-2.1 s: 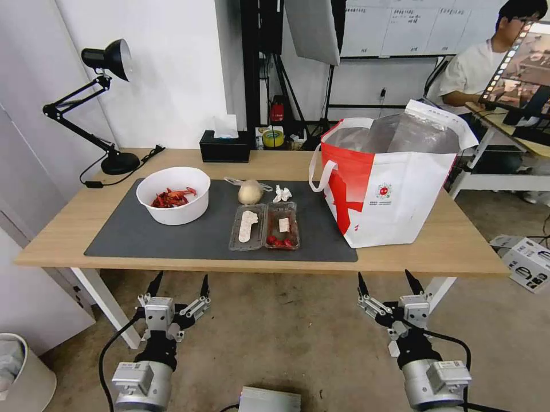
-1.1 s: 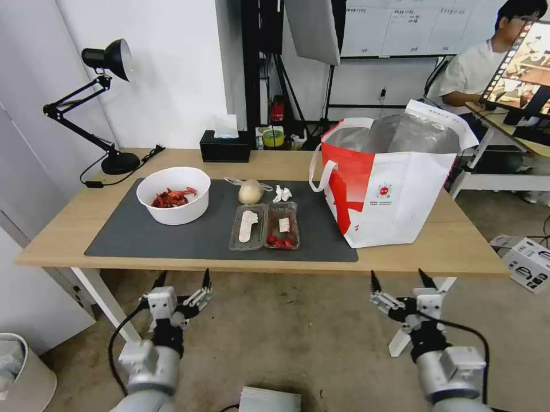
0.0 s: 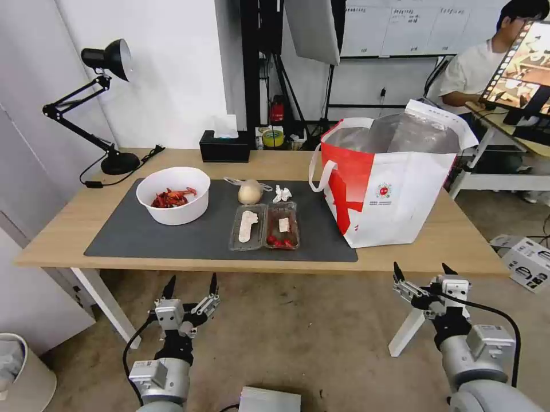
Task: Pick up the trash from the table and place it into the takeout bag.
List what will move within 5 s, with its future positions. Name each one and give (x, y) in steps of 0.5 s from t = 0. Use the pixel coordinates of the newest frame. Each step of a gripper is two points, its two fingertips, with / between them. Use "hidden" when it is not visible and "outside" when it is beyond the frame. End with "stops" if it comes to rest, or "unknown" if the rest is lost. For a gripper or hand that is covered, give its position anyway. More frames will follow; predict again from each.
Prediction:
robot's left gripper: (175, 278)/(216, 275) (194, 275)/(234, 272) (211, 272)/(247, 265) (254, 277)/(277, 257) (262, 272)/(281, 250) (263, 259)/(280, 237) (261, 256)/(278, 234) (259, 251)/(275, 228) (253, 246)/(268, 224) (249, 242)/(265, 219) (251, 237)/(268, 215)
robot's right gripper: (444, 267)/(395, 265) (439, 266)/(392, 265) (423, 263)/(377, 265) (424, 263)/(378, 265) (425, 263)/(379, 265) (429, 263)/(382, 265) stops

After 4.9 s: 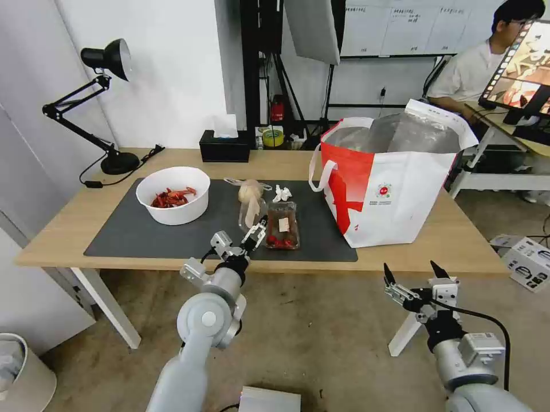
clear plastic clamshell food box: (269, 221) (280, 221) stops
robot's left gripper: (250, 238)/(267, 216) (256, 234)/(275, 214) (268, 237)/(288, 218) (289, 230)/(299, 221) (288, 230)/(288, 230) (285, 233)/(285, 233) stops
robot's right gripper: (432, 264)/(386, 266) (434, 264)/(387, 265) (434, 264)/(387, 266) (436, 264)/(388, 266) (433, 260)/(386, 263) (412, 243)/(370, 247) (393, 231)/(356, 234) (384, 224)/(351, 225) (361, 220)/(332, 219) (337, 222)/(311, 217) (323, 218)/(299, 210)

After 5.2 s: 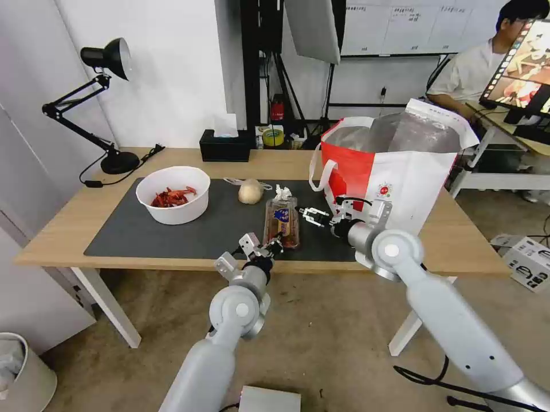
clear plastic clamshell food box: (282, 223) (282, 224) (282, 224) (281, 224) (281, 224) (281, 225) (282, 225) (282, 225) (281, 224) (278, 183) (283, 118)
robot's left gripper: (281, 233)/(281, 233) (281, 232)/(281, 232) (281, 231)/(281, 231) (280, 231)/(280, 231) (280, 232)/(280, 232) (278, 231)/(279, 230) (258, 227)/(272, 220) (211, 228)/(245, 230) (183, 232)/(219, 236) (171, 234)/(209, 239) (165, 237)/(203, 241)
robot's right gripper: (318, 218)/(295, 209) (305, 222)/(284, 213) (299, 224)/(280, 215) (290, 222)/(279, 217) (288, 224)/(283, 222) (287, 225)/(287, 225) (288, 225)/(287, 225) (289, 226)/(289, 226) (286, 217)/(286, 217) (272, 178)/(272, 178) (292, 108)/(291, 108)

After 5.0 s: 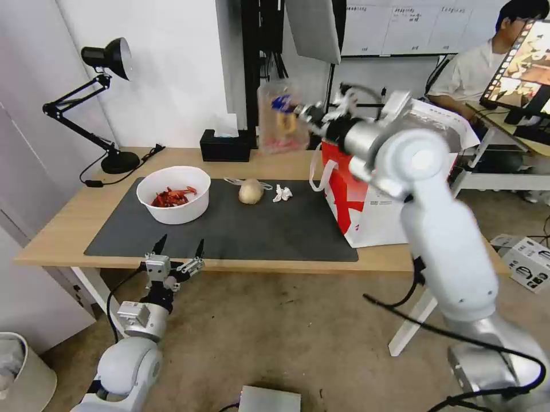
clear plastic clamshell food box: (283, 118) (354, 117) (407, 120) (388, 134) hidden hidden hidden hidden hidden hidden hidden
robot's left gripper: (165, 237)/(203, 241) (171, 236)/(209, 239) (177, 237)/(215, 241) (178, 240)/(215, 243) (179, 240)/(217, 244) (180, 239)/(218, 243) (180, 238)/(219, 242) (180, 240)/(219, 244) (175, 245)/(214, 248) stops
robot's right gripper: (292, 108)/(291, 108) (392, 76)/(392, 76) (420, 120)/(420, 120) (391, 123)/(390, 122) (394, 126)/(384, 110) (357, 126)/(336, 101) (334, 169)/(299, 181) (382, 178)/(339, 195) (416, 210)/(368, 219) (416, 252)/(369, 260) (398, 277)/(355, 283)

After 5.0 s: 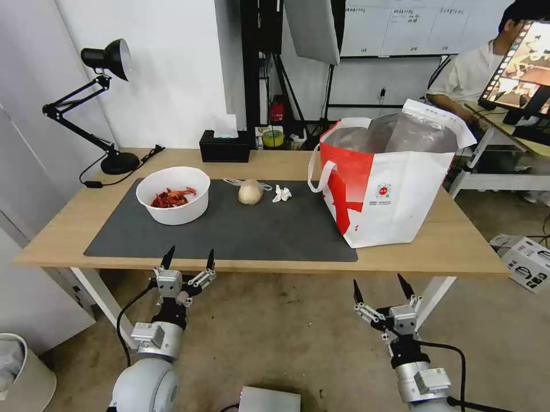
crumpled white tissue: (282, 194) (282, 194) (282, 194) (282, 194) (282, 194) (282, 194) (282, 194) (282, 192) (282, 191) (273, 182) (264, 147)
robot's right gripper: (398, 277)/(355, 283) (376, 265)/(336, 272) (335, 239)/(299, 247) (314, 199)/(283, 203) (303, 186)/(273, 189) (304, 192)/(277, 194) (298, 190)/(277, 193) (291, 192)/(282, 193) (286, 192)/(286, 192) (276, 184)/(276, 184) (257, 146)/(257, 146)

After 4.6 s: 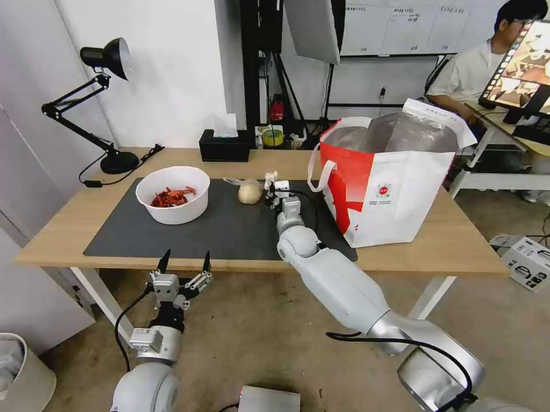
crumpled white tissue: (271, 180) (262, 139) (281, 112) (332, 100) (381, 98) hidden hidden hidden hidden hidden hidden
robot's right gripper: (272, 179)/(271, 179) (256, 138)/(256, 138) (285, 114)/(285, 114) (337, 101)/(337, 101) (385, 102)/(385, 102) (394, 117)/(394, 117) (398, 120)/(384, 114) (407, 127)/(373, 110) (361, 98)/(322, 83) (323, 116)/(285, 128) (360, 167)/(320, 180)

